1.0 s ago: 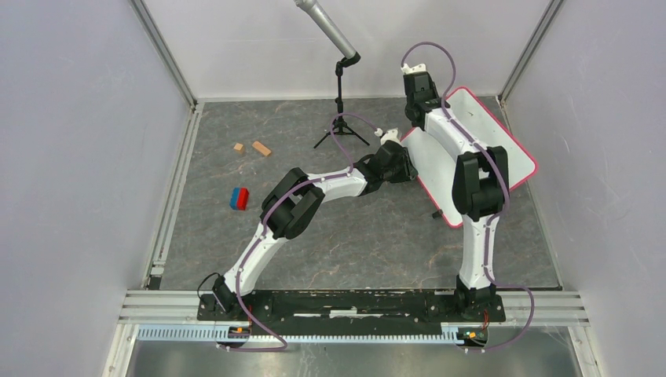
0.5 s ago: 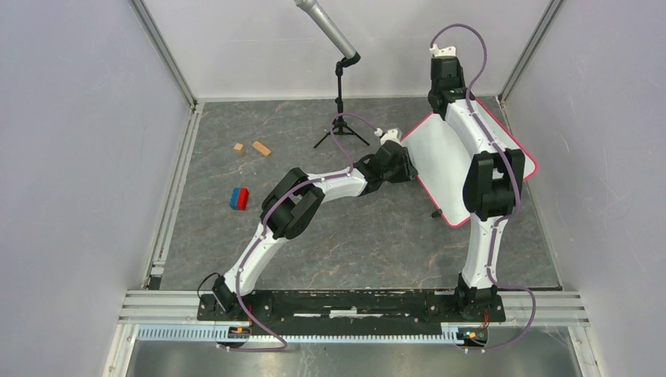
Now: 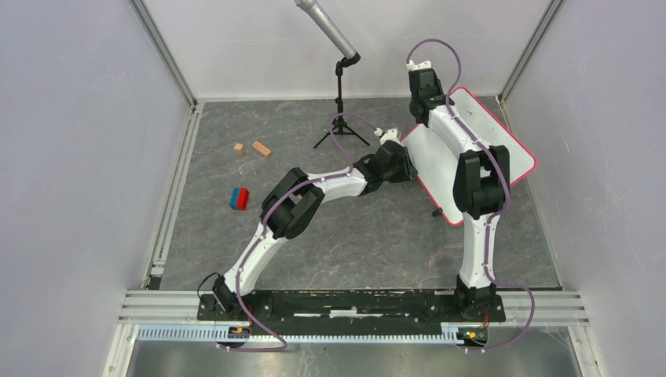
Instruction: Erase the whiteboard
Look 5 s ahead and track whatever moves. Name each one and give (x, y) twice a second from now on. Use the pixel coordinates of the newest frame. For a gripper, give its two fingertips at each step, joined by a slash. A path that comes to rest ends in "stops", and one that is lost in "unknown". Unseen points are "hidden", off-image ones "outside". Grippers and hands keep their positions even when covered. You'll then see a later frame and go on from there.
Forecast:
yellow bone-shaped eraser: hidden hidden hidden hidden hidden hidden hidden hidden hidden (403, 220) (388, 238)
robot's left gripper: (407, 173)/(414, 172) (406, 171)/(413, 170) (406, 171)/(413, 170) (406, 172)/(413, 171) (406, 172)/(414, 171) (406, 172)/(414, 171) (406, 172)/(414, 171) (406, 172)/(414, 172) (384, 185)/(403, 184) (345, 182)/(369, 183) (293, 189)/(317, 189)
robot's right gripper: (441, 110)/(448, 107) (463, 107)/(471, 106) (479, 125)/(487, 125) (463, 109)/(471, 108) (467, 118)/(475, 118) (447, 126)/(454, 124) (462, 131)/(470, 130) (443, 170)/(451, 170) (444, 186)/(452, 186) (406, 217)/(413, 214) (376, 246)/(396, 227)

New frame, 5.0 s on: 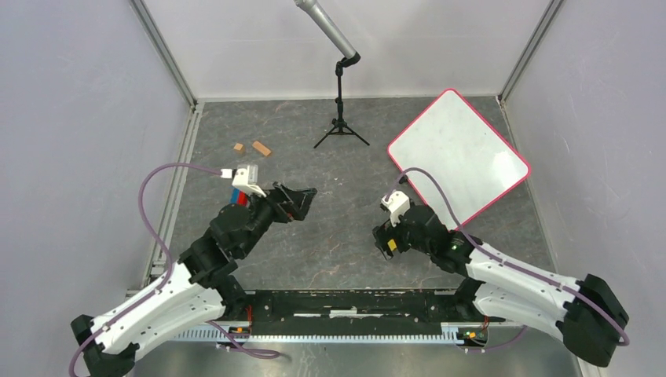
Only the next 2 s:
robot's left gripper: (291, 189)/(315, 188) (257, 168)/(279, 177) (236, 168)/(257, 181) (228, 170)/(248, 183) (226, 170)/(246, 184)
robot's right gripper: (376, 243)/(397, 223) (398, 190)/(429, 171) (435, 175)/(473, 159) stops

